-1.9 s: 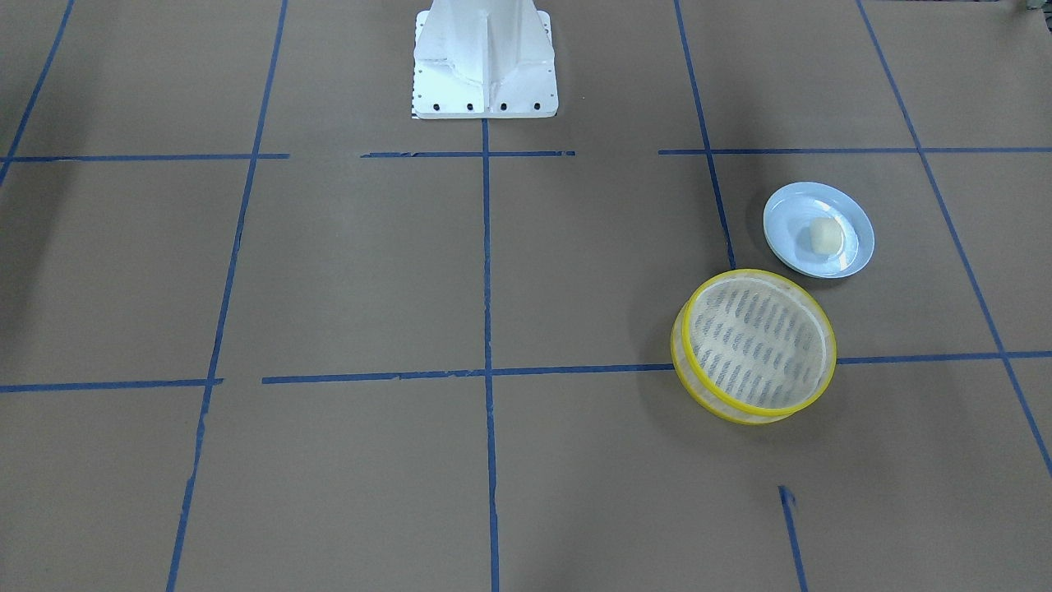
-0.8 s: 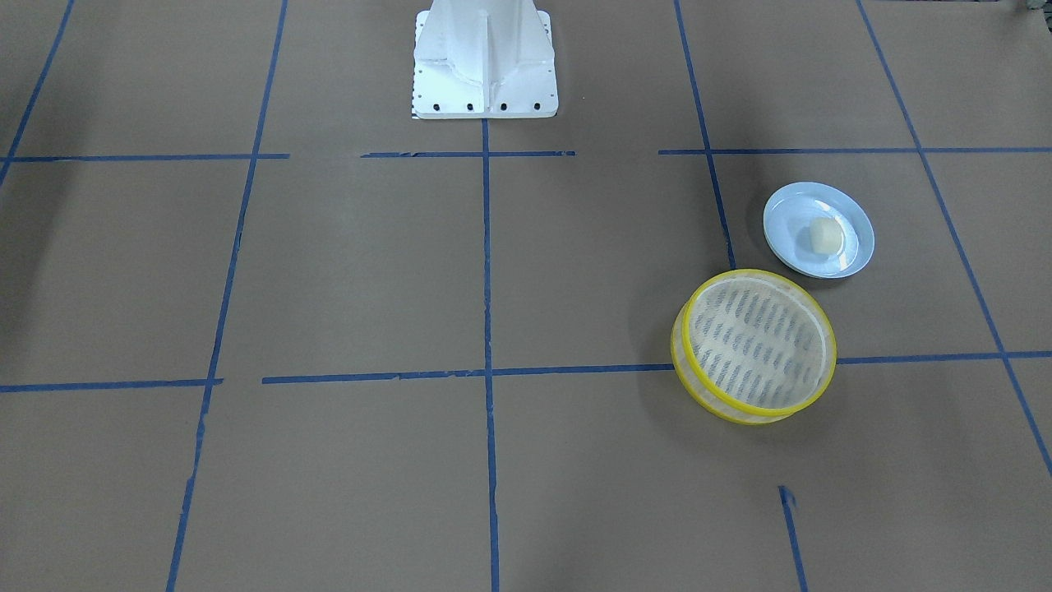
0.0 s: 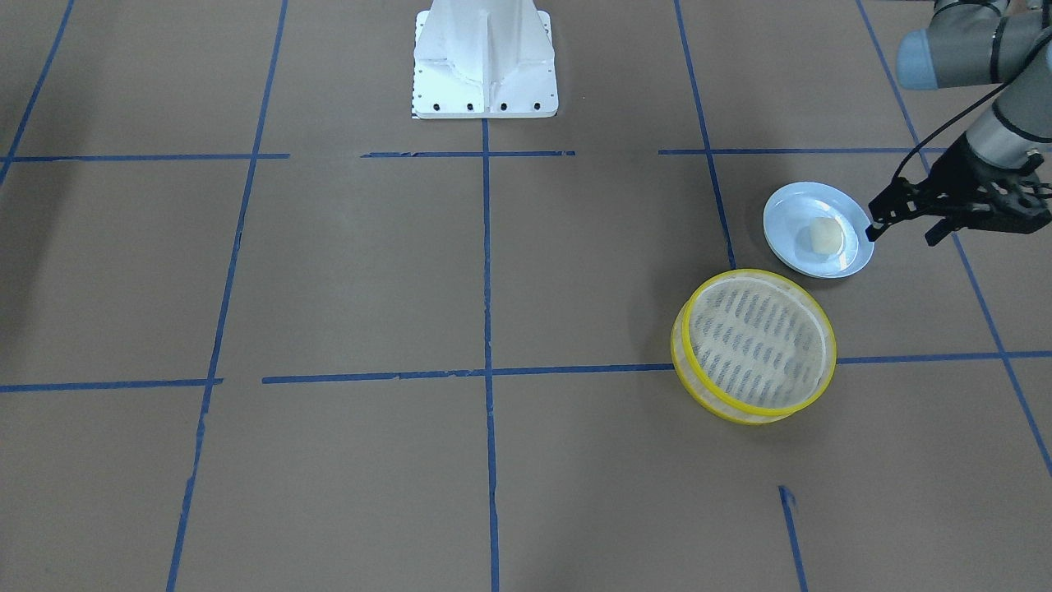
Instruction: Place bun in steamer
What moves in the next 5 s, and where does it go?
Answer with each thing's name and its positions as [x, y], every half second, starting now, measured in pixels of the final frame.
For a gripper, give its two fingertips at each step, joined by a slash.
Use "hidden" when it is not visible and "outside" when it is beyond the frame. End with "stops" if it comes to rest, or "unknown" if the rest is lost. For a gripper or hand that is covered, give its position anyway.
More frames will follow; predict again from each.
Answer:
white bun: [827, 237] [827, 237] [827, 237] [827, 237] [827, 237] [827, 238] [827, 240] [821, 239] [812, 272] [802, 306] [791, 329]
robot's left gripper: [927, 241]/[871, 237] [862, 238]/[810, 238] [848, 238]/[802, 238] [845, 239]/[804, 239] [845, 239]/[806, 240] [842, 240]/[809, 241] [836, 240]/[811, 241] [826, 240]/[807, 240] [830, 267]/[812, 267] [825, 305]/[805, 307] [787, 331]/[767, 333]

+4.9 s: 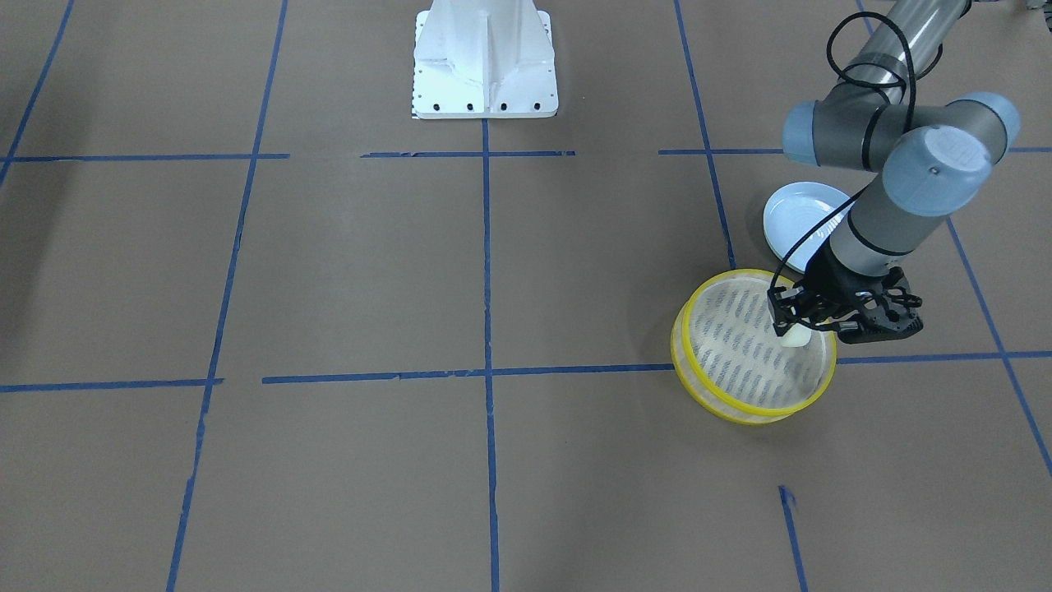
white bun: [796, 331] [779, 327] [762, 323] [746, 319] stops
robot's left gripper: [801, 329]/[781, 331] [763, 326]/[744, 328] [758, 323]/[733, 326] [790, 327]/[734, 333] [930, 334]/[865, 331] outside outside outside outside stops

